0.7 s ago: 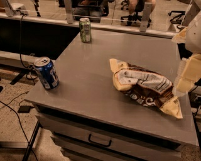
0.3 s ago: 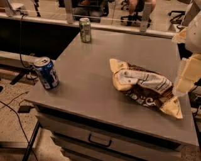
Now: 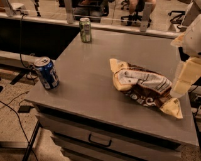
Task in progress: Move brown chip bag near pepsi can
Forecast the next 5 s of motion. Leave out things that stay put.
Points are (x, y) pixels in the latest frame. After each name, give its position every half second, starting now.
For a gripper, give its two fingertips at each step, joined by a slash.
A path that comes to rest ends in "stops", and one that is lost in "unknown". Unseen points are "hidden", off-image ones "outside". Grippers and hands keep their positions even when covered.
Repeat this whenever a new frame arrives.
brown chip bag: (145, 86) (145, 86) (145, 86) (146, 86) (145, 85) (143, 78) (138, 74) (129, 72) (117, 72) (107, 72) (98, 72)
robot gripper: (175, 95)/(171, 44) (171, 101)/(169, 55) (167, 100)/(165, 69) (162, 95)/(162, 81) (160, 88)/(160, 81) (158, 78)/(159, 71) (152, 72)/(153, 66) (143, 70)/(144, 64) (131, 70)/(132, 64) (121, 69)/(121, 63) (112, 69)/(113, 64)

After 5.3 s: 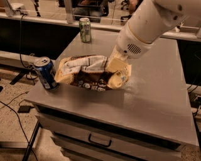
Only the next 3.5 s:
brown chip bag: (93, 73) (91, 74) (90, 74) (90, 76) (93, 79) (96, 83) stops
robot gripper: (106, 70)/(107, 64) (104, 71)/(105, 65) (104, 71)/(104, 65) (104, 73)/(106, 62) (107, 78)/(112, 53) (110, 83)/(119, 43) (129, 79)/(138, 31) (148, 73)/(156, 23)

